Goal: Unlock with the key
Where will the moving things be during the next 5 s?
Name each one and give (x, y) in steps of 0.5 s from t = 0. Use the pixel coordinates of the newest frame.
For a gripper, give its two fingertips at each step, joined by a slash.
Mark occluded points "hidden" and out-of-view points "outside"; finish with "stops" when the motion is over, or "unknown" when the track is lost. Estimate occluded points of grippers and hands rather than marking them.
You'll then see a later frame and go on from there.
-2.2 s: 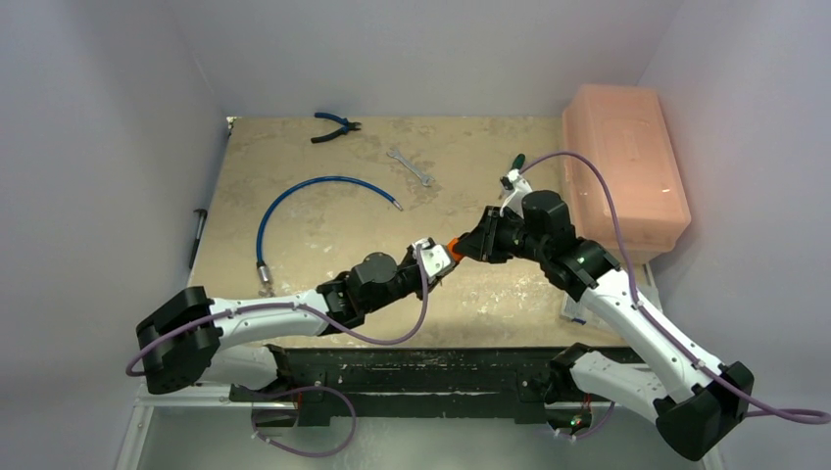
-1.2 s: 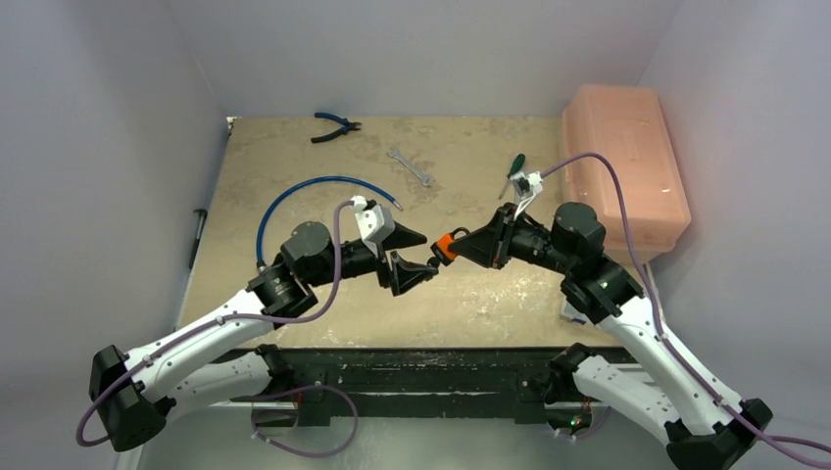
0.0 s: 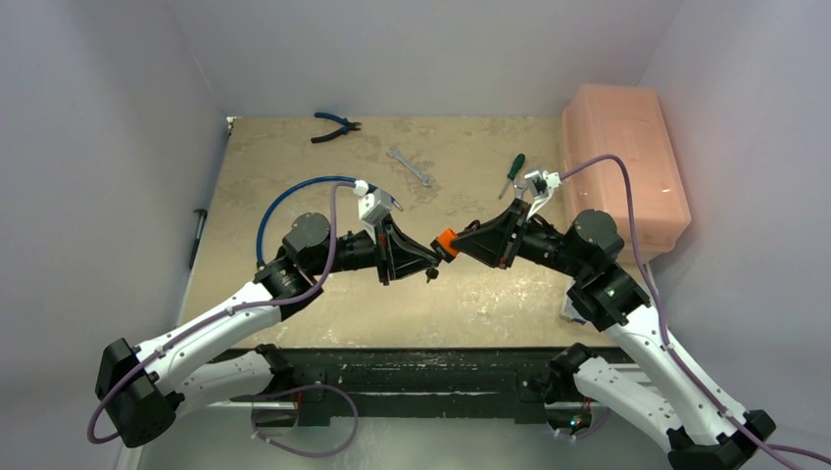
orange padlock: (449, 241) (449, 239) (440, 238) (438, 241) (444, 250) (445, 255) (446, 253) (447, 249) (445, 249) (443, 257) (441, 263)
black-headed keys on a ring: (431, 269) (431, 266) (422, 262) (420, 263) (426, 274) (427, 284) (429, 286) (430, 281) (426, 281) stops
robot's left gripper: (438, 258)/(439, 260) (437, 254)/(438, 256) (424, 248)/(425, 250) (410, 226)/(426, 251) (421, 236)/(433, 277) (438, 246)/(443, 275) (447, 263)/(448, 269) (446, 255)/(448, 264) (441, 254)/(445, 263) (442, 263)/(443, 273) (442, 265)/(443, 276)
robot's right gripper: (452, 240)/(453, 238) (451, 238)/(453, 235) (443, 234)/(446, 233) (441, 240)/(443, 239) (448, 246)/(450, 244) (447, 255)/(448, 252) (447, 257)/(448, 253) (445, 261)/(452, 243) (455, 258)/(473, 237) (473, 246)/(492, 218) (457, 246)/(464, 230)

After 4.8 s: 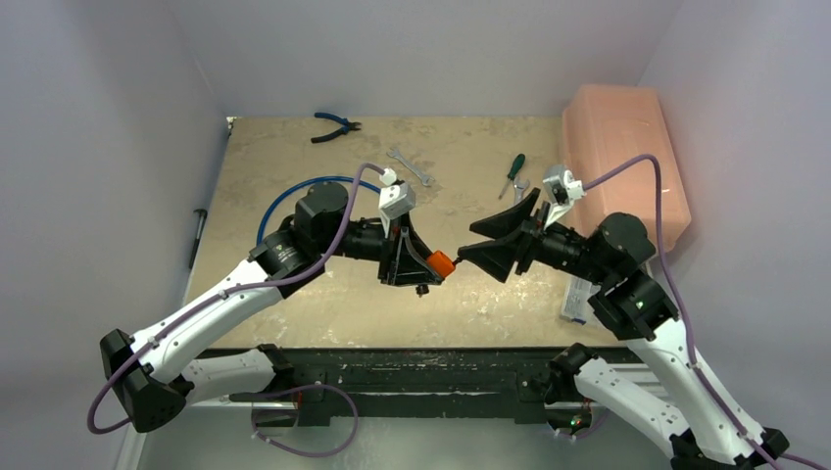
orange padlock: (441, 264) (441, 261) (441, 252) (441, 249) (439, 250) (436, 252) (400, 259) (371, 244) (395, 230) (399, 234) (403, 232)
black-headed keys on a ring: (423, 286) (424, 284) (425, 283) (425, 275) (423, 274) (421, 276) (390, 284) (360, 261) (381, 252) (387, 255) (388, 256)
robot's left gripper: (442, 266)/(442, 276) (442, 263)/(443, 273) (443, 253)/(444, 263) (443, 252)/(444, 262) (441, 250)/(443, 264) (408, 224)/(428, 259) (330, 222)/(370, 244) (318, 220)/(360, 240) stops
robot's right gripper: (459, 246)/(470, 224) (458, 245)/(461, 237) (451, 252)/(457, 237) (445, 256)/(449, 245) (443, 254)/(443, 253) (440, 257)/(441, 256) (414, 266)/(416, 265) (364, 239)/(366, 239) (397, 232)/(399, 233) (395, 227)/(410, 234) (430, 209)/(453, 220)

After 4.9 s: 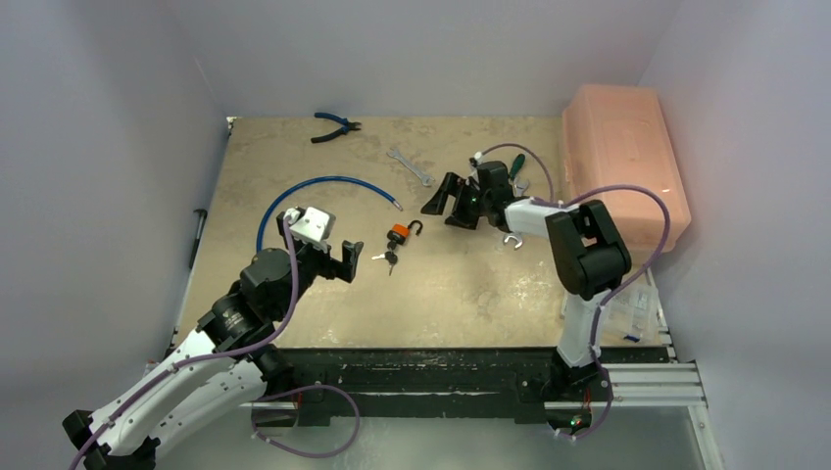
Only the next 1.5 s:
robot's left gripper: (321, 222)/(362, 242) (317, 221)/(359, 239) (306, 220)/(351, 232) (304, 220)/(349, 230)
robot's right gripper: (424, 210)/(446, 221) (445, 193)/(473, 198) (479, 186)/(512, 183) (496, 221)/(527, 219)

